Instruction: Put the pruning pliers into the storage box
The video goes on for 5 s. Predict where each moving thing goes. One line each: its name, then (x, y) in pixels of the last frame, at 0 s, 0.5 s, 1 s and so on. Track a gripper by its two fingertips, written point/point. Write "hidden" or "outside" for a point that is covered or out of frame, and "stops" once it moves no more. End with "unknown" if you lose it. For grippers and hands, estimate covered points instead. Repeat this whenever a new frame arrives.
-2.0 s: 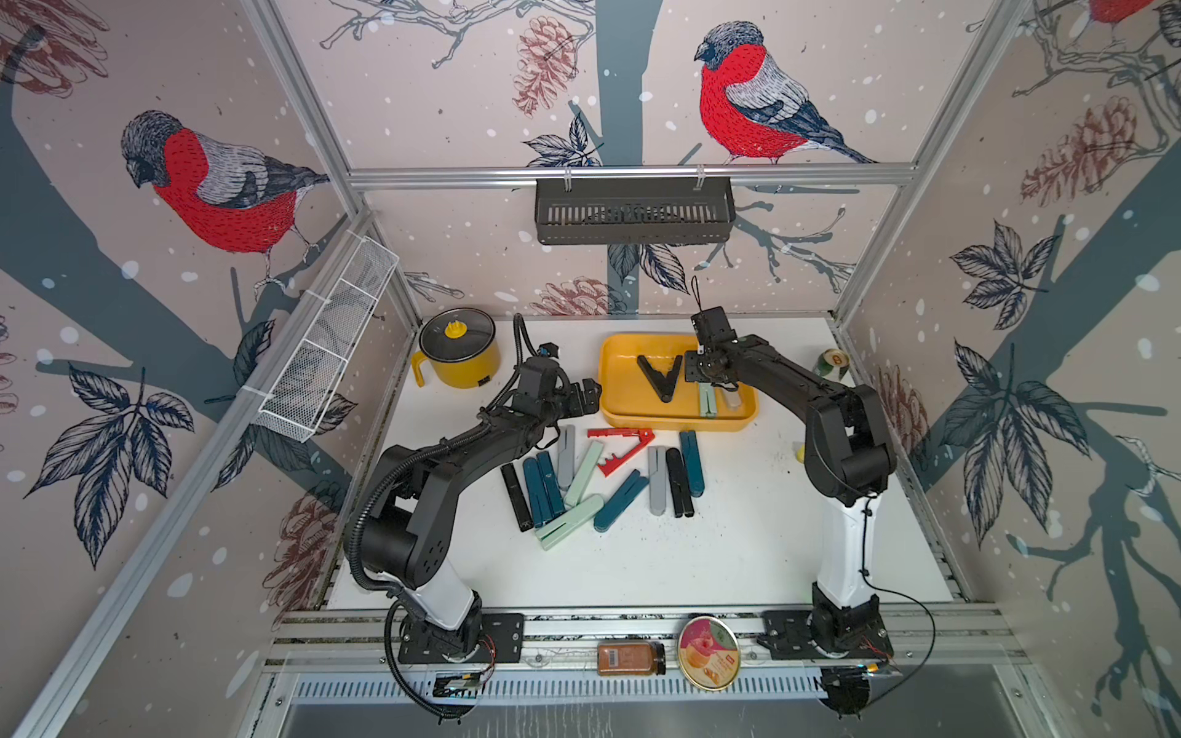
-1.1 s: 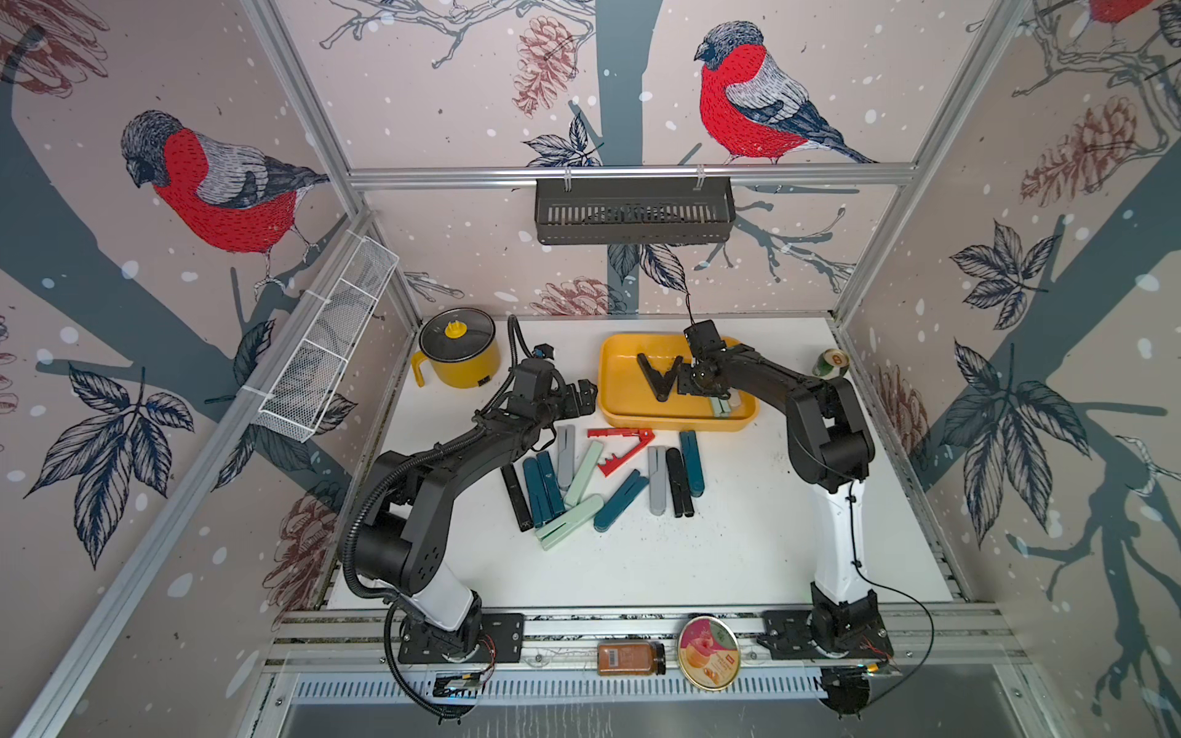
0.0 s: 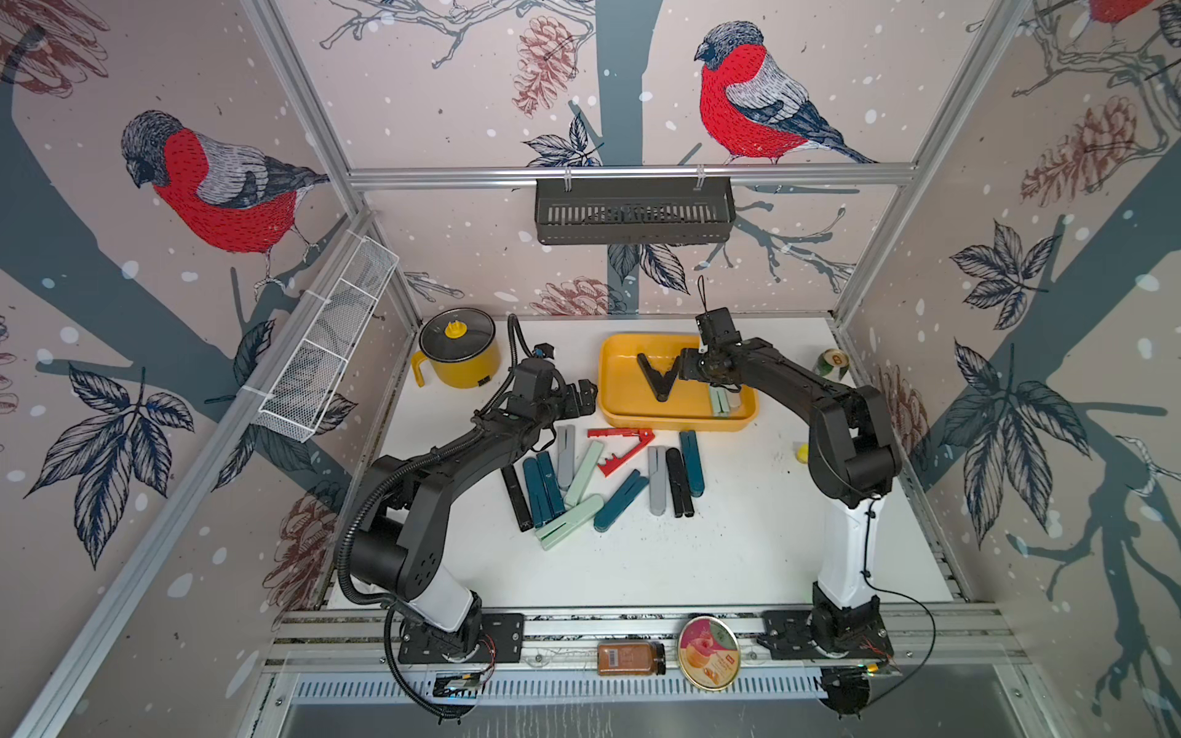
teal pliers: (692, 463) (692, 463) (692, 463) (692, 463) (698, 463) (707, 458) (705, 410) (696, 373) (689, 381) stops
robot's right gripper: (680, 368)/(706, 371) (691, 398)/(718, 400) (693, 449)/(716, 451) (682, 461)/(704, 462) (686, 462)/(702, 463) (696, 455)/(711, 455) (696, 406)/(709, 408) (687, 370)/(699, 372) (682, 384)/(695, 385) (671, 377)/(688, 378) (677, 375)/(687, 376)

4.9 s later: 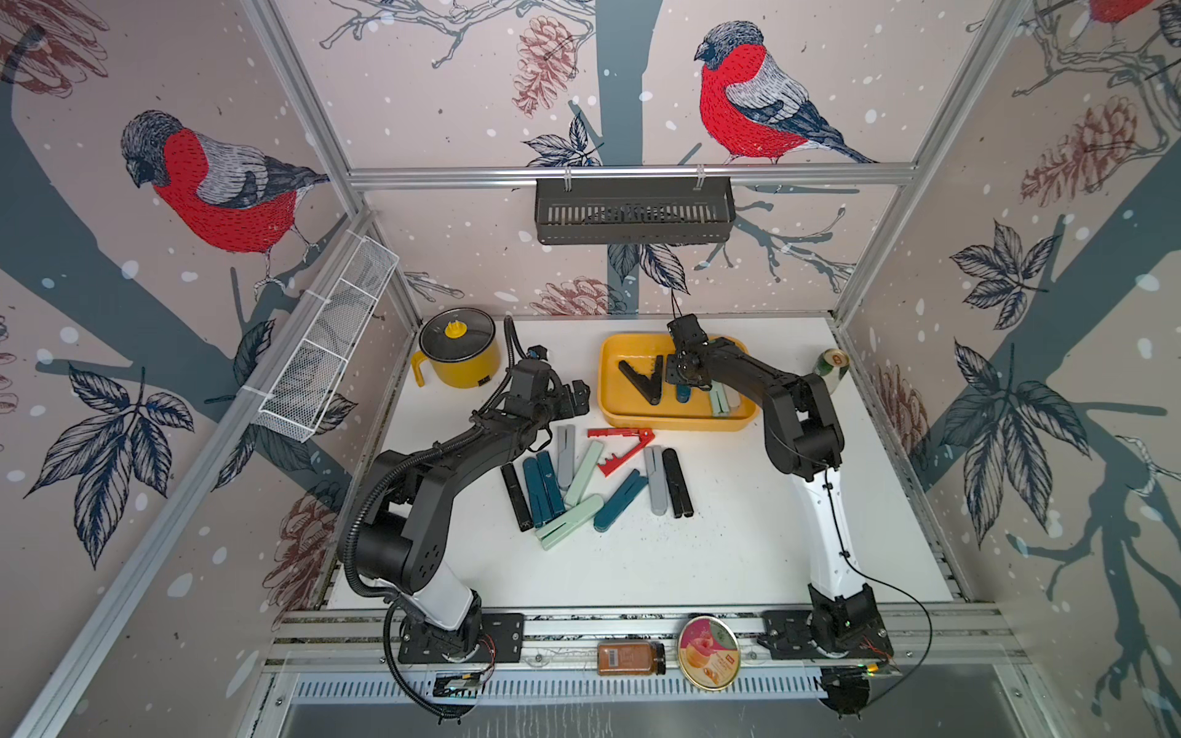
closed black pliers: (677, 482) (677, 482) (677, 482) (677, 482) (677, 482) (677, 482) (677, 482) (677, 482) (677, 482) (677, 482) (684, 450)
robot's right gripper: (673, 375)/(688, 376) (680, 376)/(691, 377) (684, 381)/(700, 382) (679, 370)/(698, 372) (666, 375)/(685, 377) (672, 375)/(693, 379) (671, 367)/(698, 371) (680, 443)/(708, 443) (666, 479)/(692, 476) (667, 483)/(688, 480) (673, 466)/(686, 465)

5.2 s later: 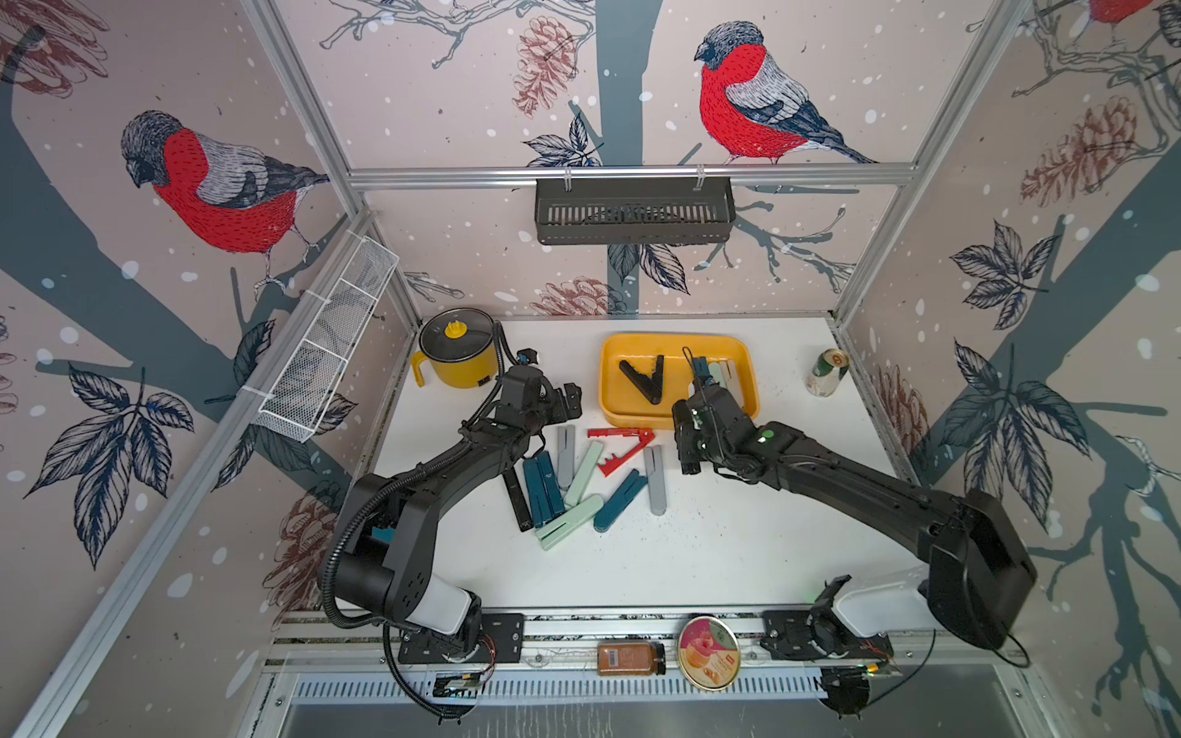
closed black pliers: (687, 437) (691, 379) (684, 368) (682, 372) (680, 377) (682, 379) stops
robot's left gripper: (540, 398)/(579, 391) (545, 397)/(584, 390) (547, 398)/(585, 391) (546, 399)/(584, 391) (545, 399)/(583, 392) (546, 399)/(583, 392) (546, 399)/(584, 392) (546, 399)/(584, 392) (547, 400)/(584, 393) (541, 404)/(580, 396) (510, 441)/(552, 428)
robot's right gripper: (677, 436)/(691, 436) (681, 367)/(694, 369) (672, 376)/(684, 376) (664, 379)/(683, 379) (669, 379)/(681, 379) (673, 379)/(690, 380) (673, 370)/(692, 371) (676, 373)/(691, 373) (680, 371)/(698, 371) (681, 361)/(713, 362) (700, 368)/(736, 370)

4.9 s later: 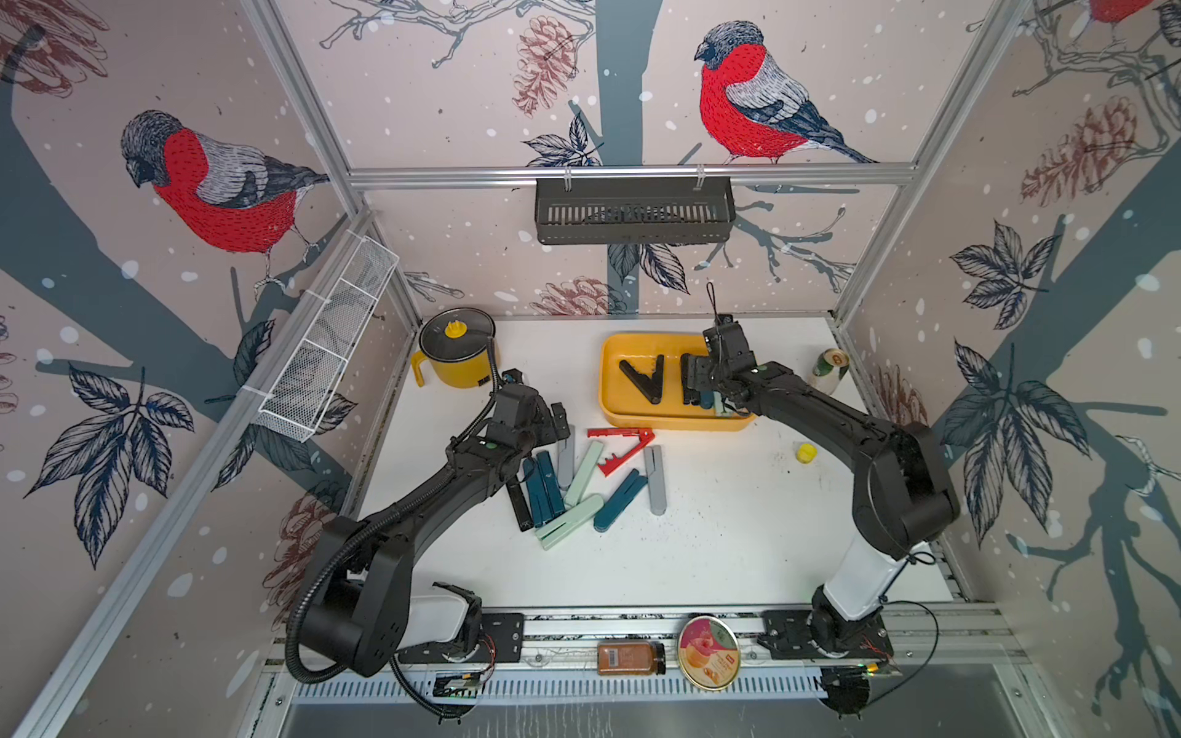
closed black pliers: (517, 496) (517, 496) (517, 496) (517, 496) (515, 481) (561, 430) (638, 381) (667, 374) (671, 380) stops
robot's left gripper: (522, 423)/(563, 413) (494, 483)/(530, 466) (496, 496)/(522, 483) (503, 494)/(519, 487) (505, 477)/(517, 471) (542, 397)/(555, 394) (642, 348)/(653, 349) (671, 362)/(682, 363) (672, 375)/(682, 375) stops
robot's right gripper: (694, 368)/(729, 369) (709, 370)/(745, 374) (713, 372)/(749, 376) (719, 373)/(755, 378) (732, 376)/(768, 383) (754, 378)/(791, 388) (759, 380)/(796, 392) (766, 382)/(803, 394) (769, 386)/(806, 398) (773, 392)/(811, 405) (775, 395)/(813, 408)

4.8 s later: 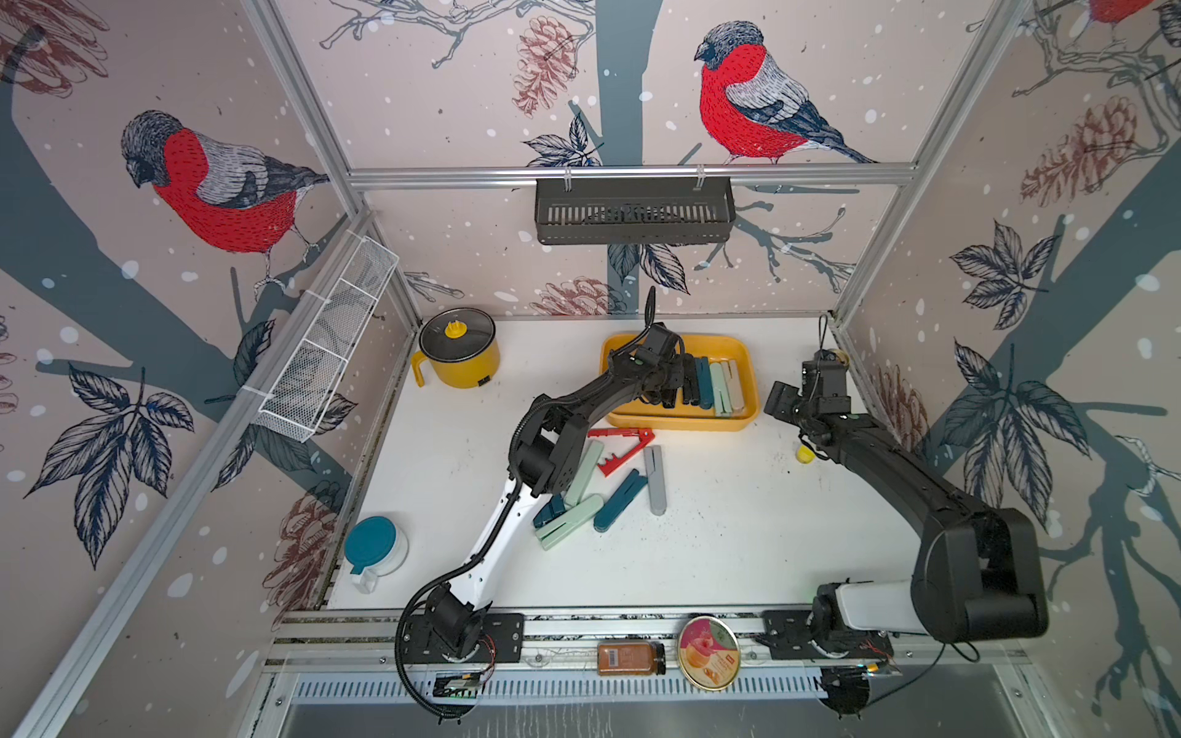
robot's left gripper: (669, 375)/(679, 375) (669, 376)/(679, 375) (670, 378)/(685, 377) (673, 380)/(689, 378) (668, 374)/(698, 371) (633, 365)/(675, 366) (543, 385)/(586, 378) (509, 410)/(551, 398) stops
robot's right gripper: (773, 394)/(811, 408) (778, 396)/(815, 410) (781, 397)/(819, 412) (783, 398)/(821, 412) (781, 397)/(819, 412) (738, 403)/(774, 414) (692, 424)/(727, 428) (647, 472)/(681, 467) (644, 474)/(673, 470) (655, 473)/(681, 471) (662, 472)/(678, 470)

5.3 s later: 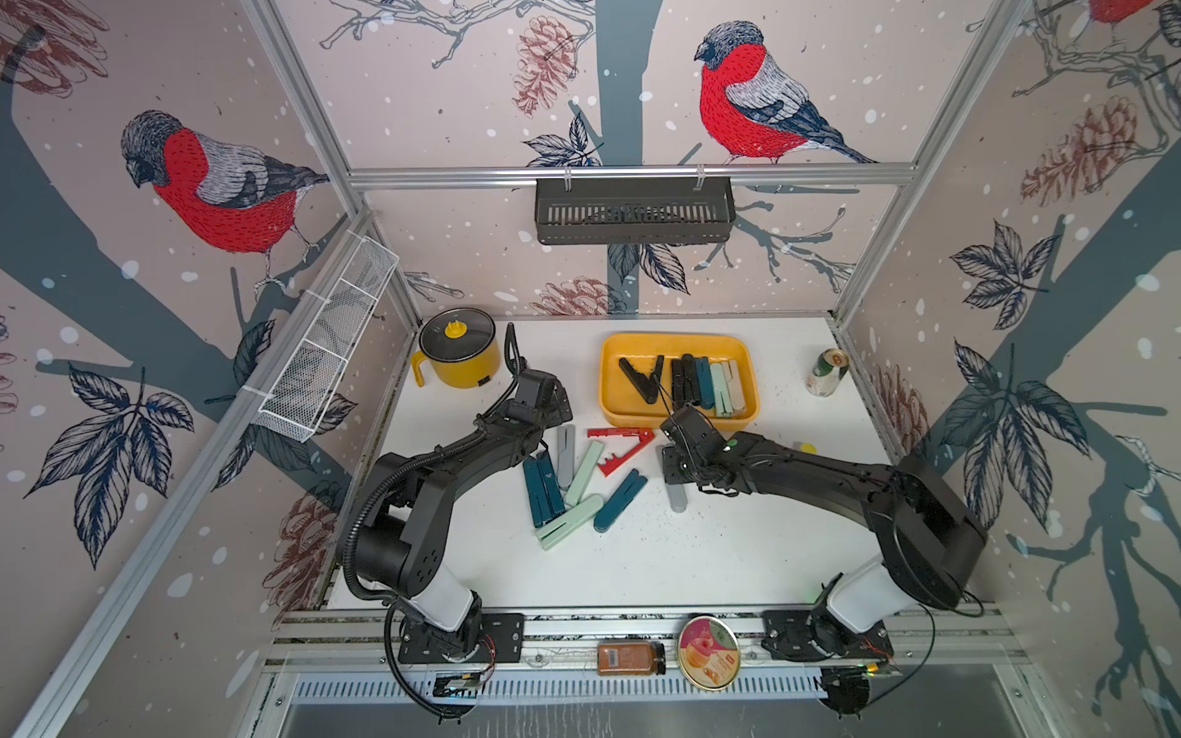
gray pliers: (674, 478) (675, 475) (681, 447) (691, 403) (701, 383) (708, 378) (708, 377) (705, 371) (674, 370) (661, 375) (662, 376)
robot's left gripper: (517, 410)/(559, 399) (518, 410)/(559, 399) (533, 398)/(573, 389) (555, 391)/(593, 384) (569, 389)/(605, 382) stops
robot's right gripper: (664, 465)/(683, 463) (662, 477)/(678, 475) (669, 453)/(682, 452) (677, 378)/(689, 380) (688, 368)/(703, 369) (703, 378)/(718, 378) (704, 381)/(717, 381) (698, 365)/(710, 366) (660, 367)/(673, 370) (654, 375)/(667, 378) (654, 375)/(672, 378)

